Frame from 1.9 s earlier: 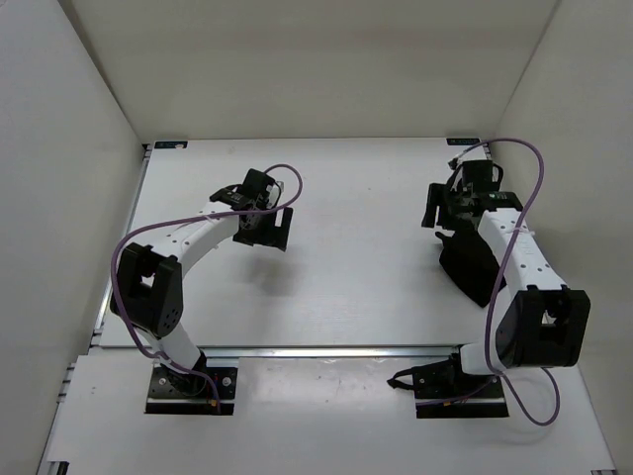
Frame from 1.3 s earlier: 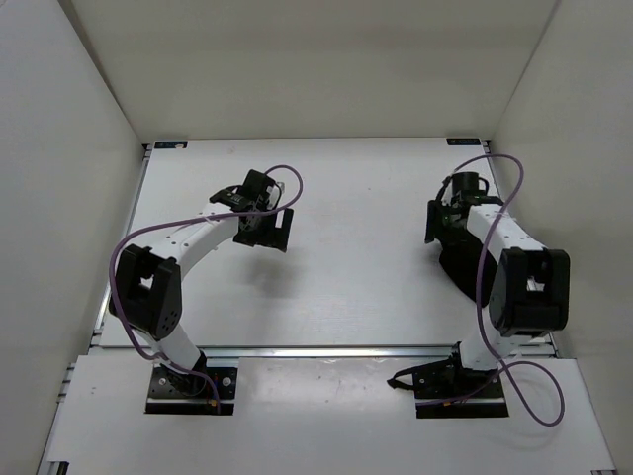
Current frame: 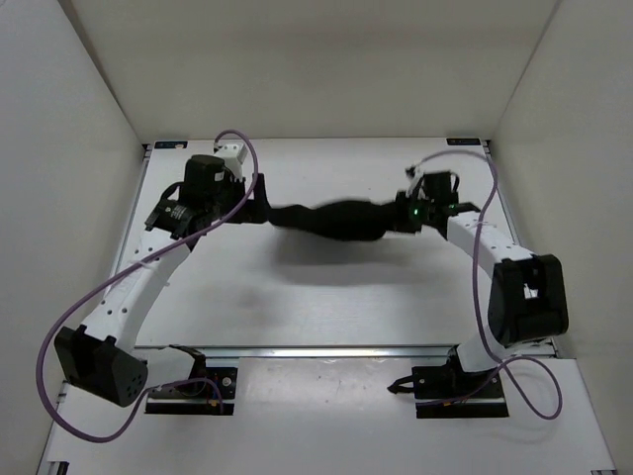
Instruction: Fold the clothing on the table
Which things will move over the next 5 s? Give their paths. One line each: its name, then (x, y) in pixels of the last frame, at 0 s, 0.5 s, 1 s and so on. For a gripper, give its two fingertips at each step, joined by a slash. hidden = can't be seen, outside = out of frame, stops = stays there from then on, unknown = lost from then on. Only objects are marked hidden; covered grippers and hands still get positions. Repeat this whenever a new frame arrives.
black garment: (338, 220) (329, 249) (332, 255) (335, 259) (336, 196) (367, 175) (417, 233) (345, 204) (344, 232) (360, 262) (365, 267)
robot's left gripper: (240, 205)/(274, 207) (258, 255)/(289, 257) (266, 265)/(292, 266) (285, 270)/(285, 270) (270, 115)/(270, 115) (226, 93)/(226, 93) (248, 151)/(249, 151) (320, 216)/(342, 228) (283, 200)/(309, 206) (321, 228)/(341, 233) (362, 237)/(378, 248)
robot's right gripper: (381, 228)/(381, 228) (385, 268)/(385, 268) (389, 277)/(389, 277) (392, 276)/(392, 276) (426, 169)/(426, 169) (442, 187)/(442, 187) (406, 184)/(406, 184) (359, 135)/(359, 135) (360, 193)/(360, 193) (392, 252)/(392, 252) (412, 289)/(412, 289)

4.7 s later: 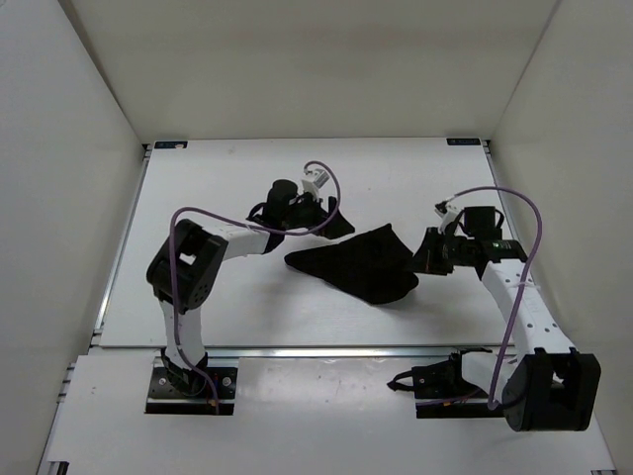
black garment: (363, 265) (367, 268) (370, 271) (364, 229) (354, 155) (363, 194) (373, 245) (376, 247) (375, 235) (357, 198) (344, 182)
robot's left gripper: (336, 222)/(354, 229) (370, 233)/(385, 245) (384, 226)/(397, 237) (392, 245)/(392, 245) (326, 119)/(326, 119) (267, 191)/(297, 206) (316, 250)/(341, 262) (323, 278)/(342, 281) (337, 284)/(337, 284) (297, 162)/(297, 162) (284, 137)/(284, 137)
robot's right gripper: (404, 269)/(404, 269) (411, 295)/(411, 295) (412, 300)/(412, 300) (411, 297)/(411, 297) (443, 158)/(443, 158) (402, 219)/(402, 219) (394, 269)/(394, 269) (401, 276)/(401, 276) (402, 279)/(402, 279) (414, 190)/(414, 190) (408, 148)/(408, 148)

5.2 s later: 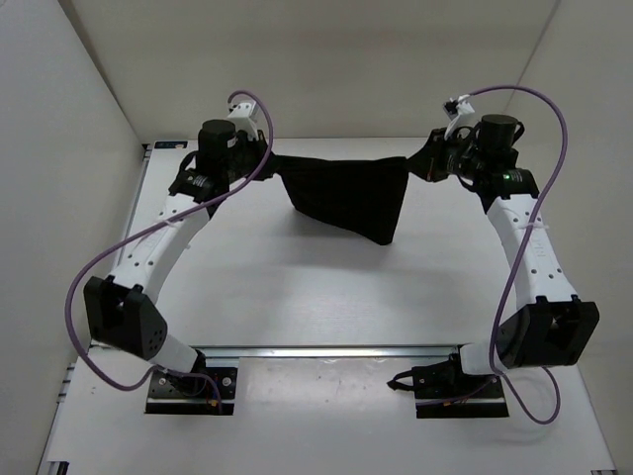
black garment: (348, 194) (336, 191) (330, 151) (327, 279) (327, 269) (325, 263) stops
robot's left gripper: (282, 159)/(282, 159) (280, 150)/(280, 150) (287, 165)/(287, 165) (277, 259)/(277, 259) (280, 259)/(280, 259) (260, 231)/(289, 226) (271, 241)/(283, 241) (289, 228)/(294, 227) (280, 223)/(290, 223) (272, 236)/(295, 239) (263, 262)/(284, 264)
robot's right gripper: (404, 165)/(404, 165) (388, 143)/(388, 143) (408, 168)/(408, 168) (386, 276)/(386, 276) (382, 264)/(382, 264) (382, 237)/(390, 239) (382, 268)/(390, 270) (378, 269)/(383, 270) (377, 266)/(386, 268) (374, 269)/(391, 274) (367, 268)/(381, 271)

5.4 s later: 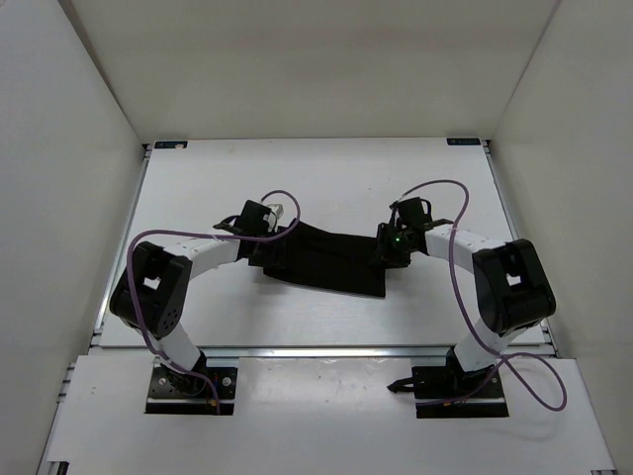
black garment: (326, 259) (341, 258) (347, 249) (347, 243) (341, 242) (335, 240) (333, 240) (319, 244) (312, 244) stops
robot's left gripper: (269, 266)/(287, 266) (289, 270)/(296, 270) (322, 261)/(328, 261) (325, 260)/(332, 259) (323, 260)/(332, 259) (289, 249)/(304, 245) (294, 236)/(303, 234) (289, 237)/(298, 234) (301, 239)/(308, 237) (310, 249)/(314, 248) (291, 245)/(295, 244)
robot's right gripper: (372, 265)/(380, 266) (387, 260)/(387, 260) (367, 221)/(367, 221) (341, 243)/(342, 243) (324, 238)/(332, 238) (346, 210)/(351, 210) (332, 246)/(332, 246) (308, 249)/(308, 249) (302, 240)/(302, 240) (329, 234)/(329, 234) (327, 248)/(327, 248)

